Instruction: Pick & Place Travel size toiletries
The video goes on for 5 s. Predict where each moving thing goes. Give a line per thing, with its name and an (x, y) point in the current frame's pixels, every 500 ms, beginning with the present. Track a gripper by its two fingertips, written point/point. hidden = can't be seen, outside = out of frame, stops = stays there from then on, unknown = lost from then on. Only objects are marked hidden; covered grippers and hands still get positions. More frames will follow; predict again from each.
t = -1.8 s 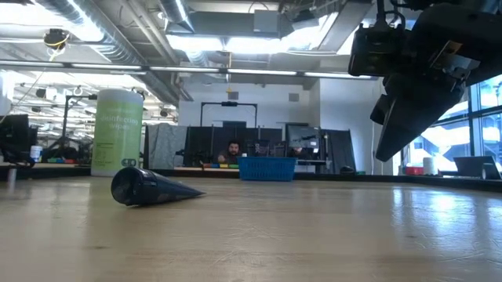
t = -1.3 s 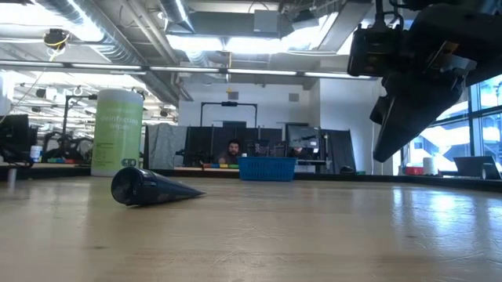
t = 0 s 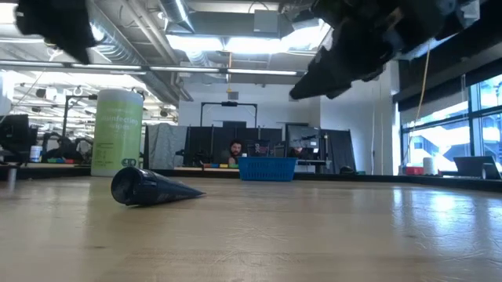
dark blue toiletry tube: (155, 187) (155, 187) (155, 187) (151, 189) (166, 189) (177, 186) (205, 176) (261, 120) (284, 58) (286, 61) (296, 56)
robot's left gripper: (82, 64)/(87, 48) (144, 99)/(159, 87) (140, 164)/(156, 153) (148, 179)/(165, 168) (138, 207)/(153, 202) (138, 207)/(147, 204) (178, 190)/(187, 180) (226, 137)/(233, 108) (255, 74)/(258, 33) stops
robot's right gripper: (298, 91)/(294, 97) (276, 112)/(267, 113) (338, 160)/(326, 159) (344, 165)/(334, 163) (340, 163)/(330, 161) (357, 156)/(347, 155) (368, 156)/(355, 154) (361, 119)/(339, 115) (335, 76)/(317, 73) (344, 66)/(337, 66) (337, 66)/(336, 66)

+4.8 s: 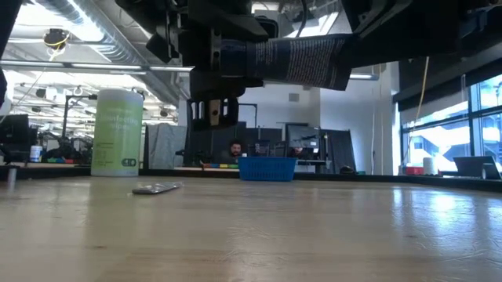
dark blue toiletry tube: (287, 60) (310, 49) (364, 45) (340, 105) (306, 100) (294, 114) (293, 126) (290, 123) (287, 120) (286, 127) (284, 138)
robot's left gripper: (256, 72)/(259, 32) (260, 75)/(261, 25) (258, 95)/(255, 35) (244, 154)/(248, 131) (249, 108)/(257, 97) (223, 91)/(231, 84) (200, 49)/(205, 32) (200, 46)/(204, 29) (200, 45)/(205, 28) (202, 42)/(203, 24) (202, 42)/(203, 23)
robot's right gripper: (337, 67)/(336, 66) (354, 52)/(354, 52) (406, 39)/(406, 40) (365, 91)/(365, 91) (325, 94)/(325, 94) (306, 104)/(306, 104) (302, 114)/(302, 114) (300, 125)/(300, 125) (295, 106)/(295, 106) (293, 112)/(293, 112) (292, 124)/(292, 124)

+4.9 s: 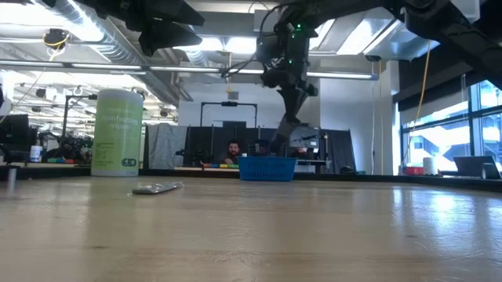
dark blue toiletry tube: (284, 135) (284, 150) (282, 153) (281, 156) stops
robot's left gripper: (202, 42)/(203, 23) (202, 42)/(204, 23) (202, 42)/(204, 23) (202, 42)/(204, 23) (202, 42)/(204, 23) (202, 42)/(204, 23) (201, 43)/(203, 25) (195, 56)/(194, 39) (189, 73)/(191, 56) (171, 115)/(172, 106) (159, 159)/(166, 157)
robot's right gripper: (291, 119)/(291, 119) (292, 136)/(292, 136) (292, 140)/(292, 140) (290, 143)/(290, 143) (290, 145)/(292, 145) (288, 141)/(291, 142) (284, 116)/(285, 116) (288, 75)/(289, 75) (289, 27)/(289, 27) (312, 68)/(312, 68) (340, 89)/(340, 89)

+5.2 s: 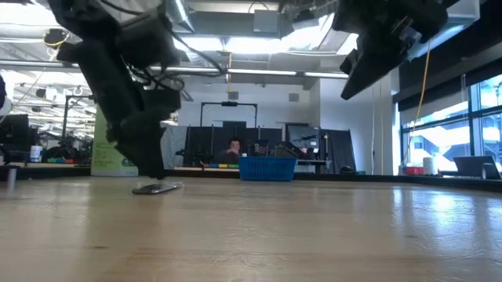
plastic-wrapped black comb: (157, 189) (181, 190) (199, 192) (213, 193) (213, 193) (213, 193) (213, 193) (214, 193) (217, 193) stops
robot's left gripper: (156, 175)/(164, 175) (189, 187)/(198, 186) (229, 189)/(239, 189) (228, 176)/(233, 175) (181, 165)/(175, 169) (177, 172)/(173, 173) (167, 193)/(163, 201) (168, 204)/(163, 214) (170, 207)/(168, 212) (171, 207)/(168, 212) (167, 210)/(164, 214)
robot's right gripper: (344, 98)/(344, 98) (341, 95)/(341, 96) (342, 94)/(342, 94) (344, 92)/(344, 92) (347, 105)/(347, 105) (343, 103)/(343, 103) (341, 101)/(341, 102) (336, 96)/(335, 96) (322, 108)/(322, 108) (316, 164)/(312, 164) (302, 187)/(287, 179)

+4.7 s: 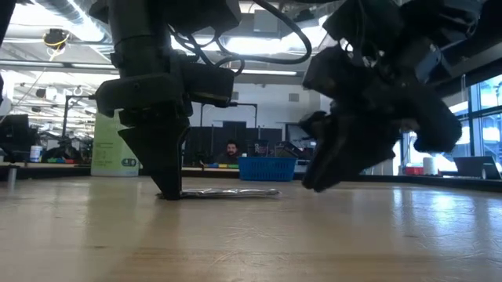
plastic-wrapped black comb: (218, 193) (220, 193) (228, 191) (234, 188) (233, 183) (232, 184) (242, 184) (275, 180) (288, 123) (277, 84) (263, 60)
robot's left gripper: (170, 208)/(167, 213) (166, 210)/(162, 214) (179, 203)/(178, 202) (187, 197)/(188, 187) (187, 192)/(188, 180) (195, 189)/(195, 176) (197, 189)/(196, 177) (198, 193)/(189, 174) (205, 131)/(203, 124) (215, 71)/(217, 68) (233, 57)/(233, 52)
robot's right gripper: (313, 186)/(306, 184) (300, 186)/(282, 174) (294, 203)/(278, 189) (287, 199)/(278, 189) (287, 198)/(286, 198) (288, 197)/(275, 188) (285, 193)/(283, 193) (335, 193)/(333, 193) (344, 139)/(342, 140) (326, 98)/(325, 99) (306, 76)/(306, 77)

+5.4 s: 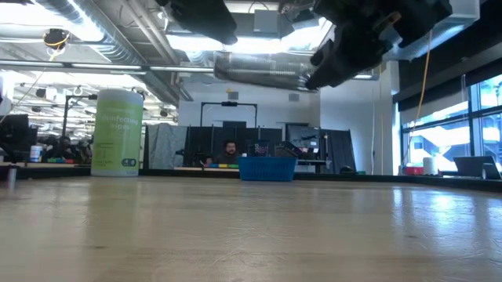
plastic-wrapped black comb: (265, 72) (256, 45) (255, 43) (255, 45) (199, 30) (144, 15) (110, 18) (91, 33) (71, 47) (68, 59) (60, 73)
robot's left gripper: (234, 41)/(233, 28) (228, 47)/(227, 33) (225, 48)/(226, 40) (228, 50)/(228, 49) (203, 45)/(203, 44) (119, 7)/(119, 6) (32, 21)/(33, 20) (11, 41)/(11, 40) (35, 46)/(35, 46) (54, 44)/(55, 43) outside
robot's right gripper: (310, 90)/(309, 90) (292, 64)/(292, 65) (292, 62)/(291, 62) (293, 63)/(293, 64) (333, 44)/(322, 61) (351, 89)/(347, 95) (345, 99)/(342, 101) stops

